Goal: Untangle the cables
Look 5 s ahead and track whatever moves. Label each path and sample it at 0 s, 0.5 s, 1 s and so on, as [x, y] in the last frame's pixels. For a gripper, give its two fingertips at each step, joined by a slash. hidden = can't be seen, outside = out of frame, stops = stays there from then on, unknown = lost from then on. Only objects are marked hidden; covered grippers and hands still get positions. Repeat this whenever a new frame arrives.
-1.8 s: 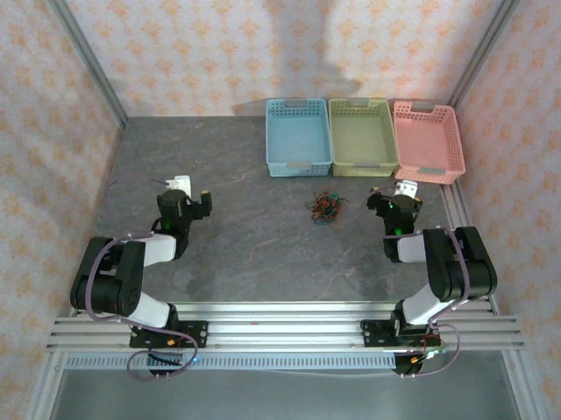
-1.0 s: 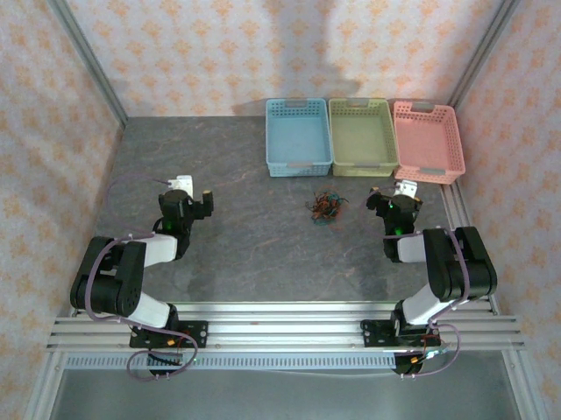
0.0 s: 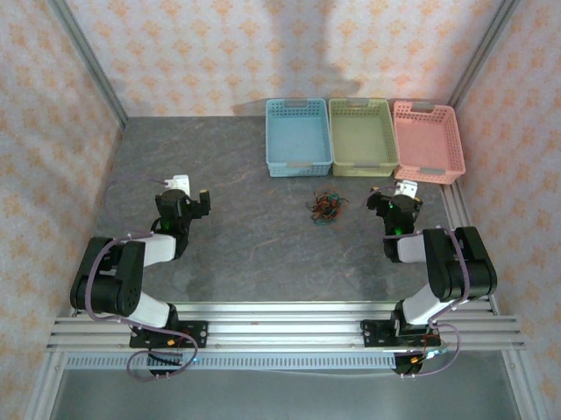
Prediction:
blue plastic basket: [298, 137] [298, 137] [298, 137] [298, 137] [298, 137] [283, 138] [269, 139] [254, 140] [237, 144] [232, 145] [232, 145]
green plastic basket: [363, 137] [363, 137] [363, 137] [363, 137] [363, 137] [348, 137] [334, 136] [319, 136] [302, 137] [298, 139] [298, 139]
pink plastic basket: [428, 143] [428, 143] [428, 143] [428, 143] [428, 143] [413, 142] [399, 141] [384, 140] [366, 139] stops
robot's left gripper: [170, 193]/[201, 192] [144, 186]/[174, 170] [186, 193]/[211, 179] [190, 210]/[217, 200] [190, 210]/[217, 200] [191, 210]/[217, 200] [191, 210]/[217, 201] stops
robot's right gripper: [379, 190]/[408, 197] [400, 173]/[429, 188] [390, 137]/[420, 152] [389, 128]/[412, 138] [385, 134]/[402, 140] [389, 142]/[393, 143] [374, 142]/[375, 142] [350, 142]/[351, 142] [332, 144]/[333, 144] [321, 144]/[336, 145] [345, 143]/[364, 148]

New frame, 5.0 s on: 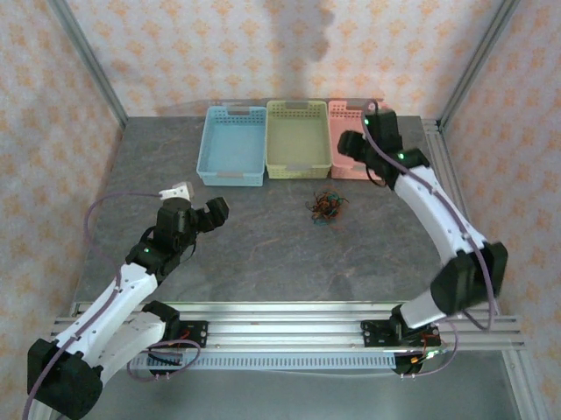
black cable: [327, 206] [322, 203] [316, 198] [295, 208] [287, 215] [289, 217] [290, 218] [291, 218] [288, 221] [285, 223] [283, 224]
black cable: [326, 207] [321, 204] [316, 199] [295, 209] [287, 216] [289, 219] [289, 220] [290, 220] [288, 224] [285, 226] [283, 227]
orange cable: [326, 205] [321, 202] [316, 197] [295, 207] [286, 215] [289, 218] [290, 219] [290, 219] [288, 222] [285, 223] [283, 225]
green cable: [326, 209] [323, 206] [320, 201] [298, 211] [290, 217] [292, 218] [292, 219] [292, 219] [290, 218] [287, 219] [284, 220]
robot's left gripper: [195, 210]/[221, 201] [200, 209]/[226, 201] [203, 209]/[229, 203] [218, 211]/[243, 207] [247, 219]/[270, 219] [261, 215]/[282, 215] [274, 195]/[294, 199] [283, 203]/[290, 205] [279, 199]/[279, 199] [280, 206]/[280, 206] [278, 208]/[278, 208]
robot's right gripper: [345, 142]/[364, 147] [333, 212]/[350, 217] [322, 205]/[328, 207] [297, 215]/[297, 215] [289, 225]/[300, 223] [312, 205]/[328, 206] [313, 203]/[328, 205] [314, 202]/[330, 204] [312, 203]/[327, 204] [300, 205]/[313, 205] [293, 213]/[303, 212]

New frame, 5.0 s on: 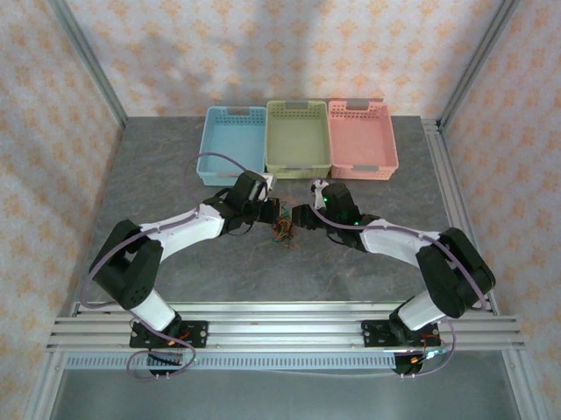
black cable: [283, 224] [282, 224] [283, 224] [284, 223] [289, 218] [303, 208] [316, 201] [325, 201] [332, 201] [322, 177] [304, 127]
black cable: [283, 227] [281, 227] [282, 226] [283, 225] [285, 220] [292, 210] [294, 203] [271, 210] [253, 216] stops
orange cable: [283, 225] [282, 225] [283, 225] [284, 225] [286, 220] [289, 210] [288, 204] [266, 211] [248, 216] stops
green cable: [284, 220] [282, 220] [283, 220] [283, 220] [286, 217] [298, 209] [302, 203] [277, 209] [256, 213] stops
robot's left gripper: [278, 208]/[278, 208] [277, 208]/[277, 208] [277, 208]/[277, 208] [277, 208]/[277, 208] [269, 205]/[269, 205] [244, 193]/[244, 193] [220, 191]/[220, 191] [204, 193]/[204, 193] [215, 197]/[215, 197] stops
robot's right gripper: [293, 213]/[303, 212] [287, 217]/[297, 217] [285, 220]/[293, 220] [286, 221]/[289, 220] [296, 211]/[296, 211] [341, 201]/[341, 201] [369, 201]/[369, 201] [382, 206]/[382, 206] [372, 206]/[372, 206] [353, 188]/[353, 188] [339, 112]/[339, 112]

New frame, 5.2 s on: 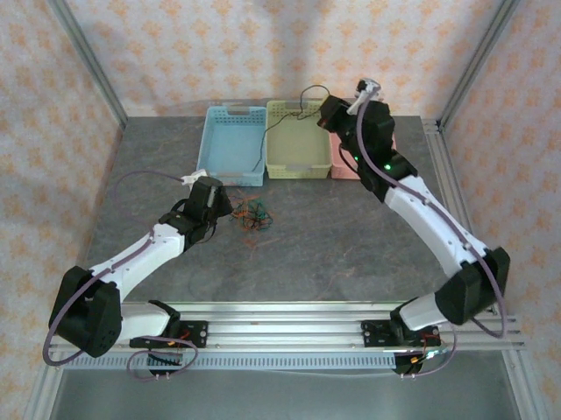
black cable: [290, 116] [269, 97] [238, 132] [240, 143] stops
black cable: [253, 216] [253, 216] [253, 216] [253, 216] [255, 216] [258, 216] [261, 216] [264, 215] stops
orange cable: [248, 216] [248, 216] [248, 216] [250, 215] [253, 215] [256, 216] [258, 216] stops
robot's left gripper: [219, 197]/[219, 197] [219, 197]/[219, 197] [220, 198]/[220, 198] [226, 197]/[226, 197] [242, 197]/[242, 197] [253, 194]/[253, 194] [265, 197]/[265, 197] [271, 197]/[271, 197] stops
robot's right gripper: [327, 98]/[327, 98] [298, 79]/[298, 79] [256, 99]/[265, 103] [279, 135]/[292, 136] [303, 200]/[314, 199] [280, 209]/[292, 204] [288, 206]/[303, 199] [288, 207]/[301, 201] [284, 220]/[298, 210] [283, 221]/[297, 210] [286, 214]/[301, 203]

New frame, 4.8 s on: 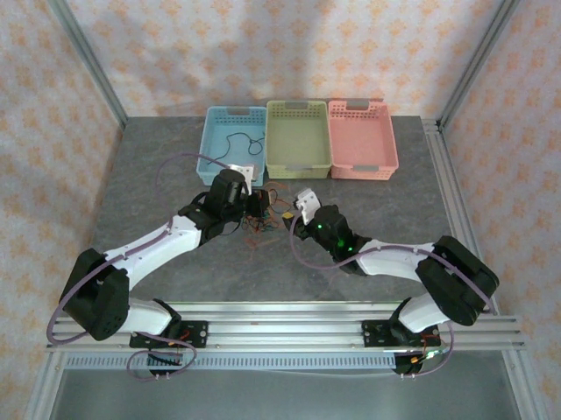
black cable: [266, 214] [266, 215] [266, 216] [266, 216] [266, 215] [266, 214] [266, 213] [269, 211] [276, 208] [283, 207] [287, 207]
robot's left gripper: [268, 196]/[268, 196] [271, 197]/[271, 197] [265, 196]/[277, 197] [261, 195]/[278, 196] [263, 199]/[278, 200] [274, 191]/[286, 192] [277, 190]/[285, 190] [276, 189]/[276, 189] [253, 191]/[253, 191] [250, 190]/[250, 190] [228, 190]/[228, 190]
robot's right gripper: [287, 212]/[302, 202] [287, 215]/[299, 206] [291, 210]/[291, 210] [305, 200]/[305, 200] [304, 201]/[304, 201] [302, 202]/[302, 202] [302, 202]/[302, 202] [303, 201]/[303, 201] [316, 196]/[316, 196] [320, 193]/[320, 193] [340, 193]/[340, 193]

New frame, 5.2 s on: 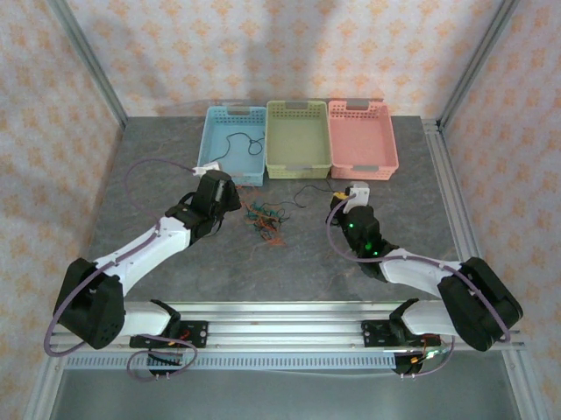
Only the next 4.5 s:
black cable: [287, 207] [303, 198] [343, 191] [341, 179] [323, 214] [319, 221] [316, 227] [314, 232] stops
orange cable: [266, 222] [266, 224] [297, 223] [279, 220] [280, 228] stops
green cable: [264, 215] [264, 217] [298, 230] [280, 231] [275, 220] stops
robot's left gripper: [228, 191]/[228, 191] [228, 193]/[228, 193] [228, 196]/[228, 196] [210, 199]/[210, 199] [212, 200]/[213, 200] [215, 200]/[215, 200] stops
robot's right gripper: [337, 194]/[337, 194] [369, 163]/[369, 163] [426, 120]/[426, 120] [458, 106]/[458, 106] [394, 171]/[394, 171] [386, 195]/[405, 201] [364, 194]/[384, 195] [311, 224]/[324, 215] [297, 226]/[305, 212] [296, 229]/[301, 218]

